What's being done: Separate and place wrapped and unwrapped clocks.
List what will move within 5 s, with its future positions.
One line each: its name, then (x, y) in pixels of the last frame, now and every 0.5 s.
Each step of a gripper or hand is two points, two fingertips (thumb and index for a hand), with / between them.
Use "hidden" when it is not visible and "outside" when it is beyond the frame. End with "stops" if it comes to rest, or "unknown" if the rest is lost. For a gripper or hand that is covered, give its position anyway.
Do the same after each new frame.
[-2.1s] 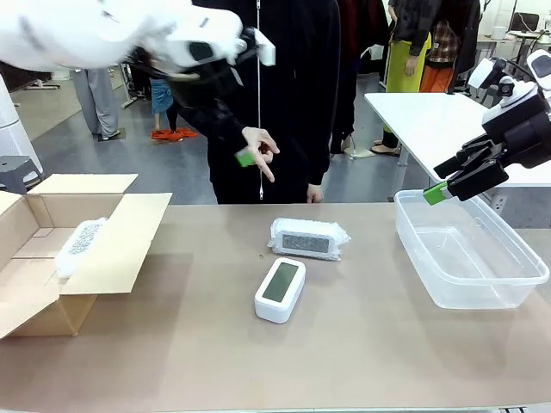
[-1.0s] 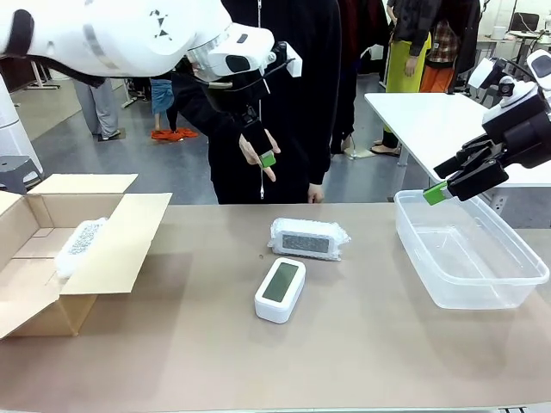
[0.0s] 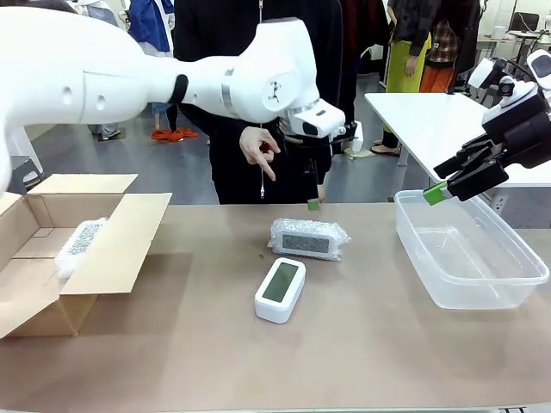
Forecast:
bubble-wrapped digital clock: (307, 239) (307, 239) (307, 239) (307, 239) (307, 239) (308, 237) (312, 225) (312, 195) (295, 181) (290, 173) (290, 172)
hand on the left: (279, 152)/(275, 180) (279, 152)/(275, 180) (280, 152)/(275, 180) (280, 153)/(276, 180) (281, 153)/(276, 179) (278, 151)/(275, 179) (260, 123)/(255, 143) (232, 109)/(225, 119) (221, 173)/(215, 179) (217, 199)/(212, 203) (218, 200)/(212, 203)
robot's left gripper: (314, 207)/(312, 184) (311, 221)/(310, 198) (302, 229)/(302, 207) (300, 241)/(302, 219) (299, 238)/(301, 220) (300, 236)/(302, 224) (303, 228)/(304, 217) (304, 188)/(304, 176) (281, 174)/(279, 160) stops

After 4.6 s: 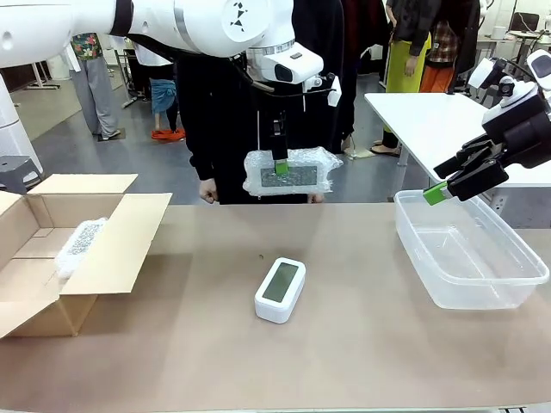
bubble-wrapped digital clock: (290, 172) (290, 172) (282, 169) (230, 162) (146, 188) (133, 204) (114, 213) (85, 213) (57, 213) (41, 224) (45, 231)
robot's left gripper: (282, 171)/(281, 158) (283, 171)/(282, 158) (283, 171)/(282, 158) (224, 153)/(213, 145) (138, 191)/(118, 191) (129, 201)/(107, 205) (123, 202)/(101, 206) (67, 189)/(44, 196) (58, 201)/(35, 207) (49, 214)/(24, 219) (52, 222)/(28, 226)

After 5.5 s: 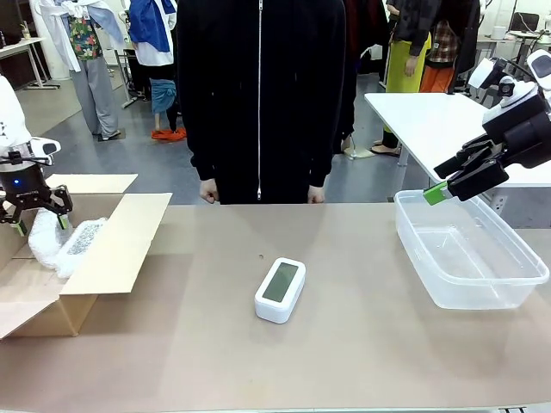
robot's left gripper: (61, 227)/(28, 233) (61, 226)/(18, 233) (37, 203)/outside (25, 173)/outside (34, 176)/outside (33, 175)/outside (33, 175)/outside (35, 174)/outside (103, 144)/(67, 152) (122, 191)/(109, 180) (133, 192)/(117, 179)

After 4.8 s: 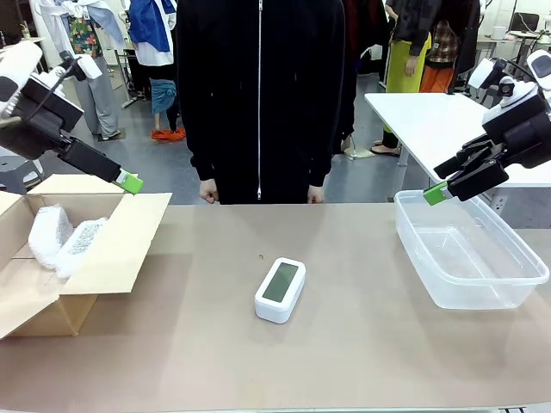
hand on the left: (218, 200)/(213, 203) (218, 200)/(213, 203) (258, 172)/(248, 188) (271, 162)/(260, 186) stops
hand on the right: (309, 202)/(314, 205) (309, 202)/(314, 205) (307, 202)/(312, 205) (302, 198)/(306, 203) (300, 195)/(303, 200) (304, 198)/(308, 202) (307, 201)/(311, 204) (308, 201)/(314, 205) outside outside outside
robot's left gripper: (138, 188)/(119, 177) (129, 192)/(115, 179) (134, 196)/(122, 179) (136, 204)/(126, 184) stops
robot's right gripper: (439, 174)/(428, 198) (439, 174)/(428, 198) (439, 174)/(428, 198) (439, 174)/(428, 198) (439, 174)/(428, 198) (439, 174)/(428, 198) (439, 174)/(428, 197) (354, 198)/(352, 231) (280, 228)/(299, 258) (275, 227)/(294, 256) (269, 243)/(294, 272)

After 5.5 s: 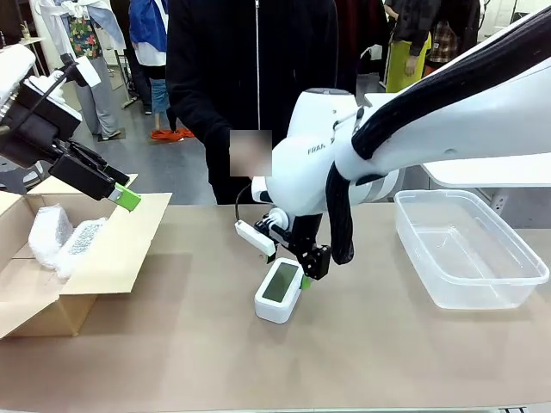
unwrapped white digital clock: (280, 290) (280, 290) (280, 290) (280, 290) (279, 290) (278, 290) (279, 272) (278, 252) (277, 237) (282, 219) (313, 194)
hand on the left: (270, 163)/(259, 188) (271, 164)/(261, 186) (271, 164)/(261, 186) (271, 164)/(262, 187) (271, 164)/(262, 187) (270, 158)/(262, 181) (251, 143)/(242, 161) (233, 152)/(225, 163) (224, 180)/(218, 186) (217, 201)/(212, 204) (217, 201)/(212, 204)
robot's right gripper: (272, 262)/(304, 287) (265, 267)/(297, 291) (267, 268)/(300, 288) (267, 275)/(300, 294) (266, 283)/(298, 300) (271, 286)/(291, 297) (269, 273)/(296, 289) (266, 215)/(292, 239) stops

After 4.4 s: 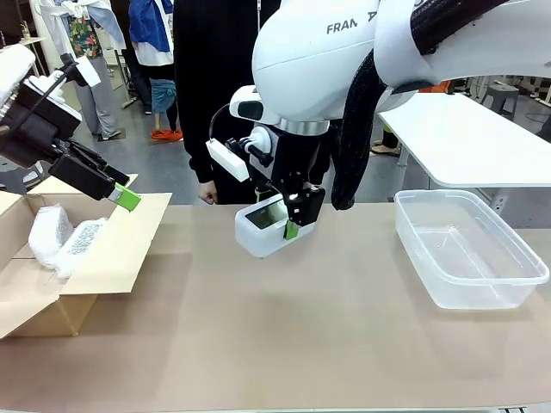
unwrapped white digital clock: (275, 225) (307, 199) (338, 173) (381, 158) (461, 189) (468, 210) (457, 229) (452, 247) (450, 251) stops
robot's right gripper: (263, 212)/(288, 236) (263, 212)/(288, 236) (271, 199)/(292, 226) (389, 140)/(384, 165) (475, 179)/(450, 193) (478, 205)/(451, 213) (464, 226)/(438, 230) (467, 241)/(437, 244) (473, 226)/(440, 229) (504, 185)/(466, 188) (502, 179)/(459, 183)

